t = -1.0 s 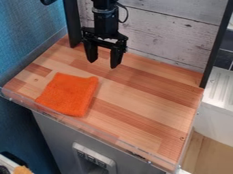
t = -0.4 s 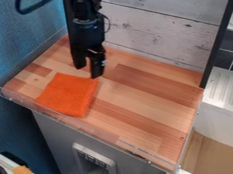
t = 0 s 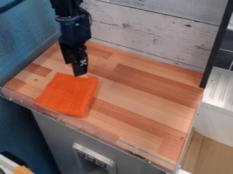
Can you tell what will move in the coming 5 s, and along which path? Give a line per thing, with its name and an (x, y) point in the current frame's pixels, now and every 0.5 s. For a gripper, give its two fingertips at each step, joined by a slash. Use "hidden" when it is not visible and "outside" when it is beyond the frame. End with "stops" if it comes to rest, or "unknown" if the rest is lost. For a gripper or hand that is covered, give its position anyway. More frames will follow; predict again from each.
orange cloth: (68, 94) (68, 94) (68, 94) (68, 94) (68, 94) (68, 95) (70, 95) (74, 91) (79, 86) (84, 80) (87, 77)
black robot gripper: (70, 65)/(80, 76) (63, 65)/(67, 75) (59, 62)/(63, 72) (60, 69)/(63, 79) (65, 76)/(67, 85) (70, 85)/(72, 92) (72, 90)/(75, 93) (76, 86)/(80, 87) (79, 79)/(83, 79) (83, 71)/(87, 72) (86, 67)/(89, 68)

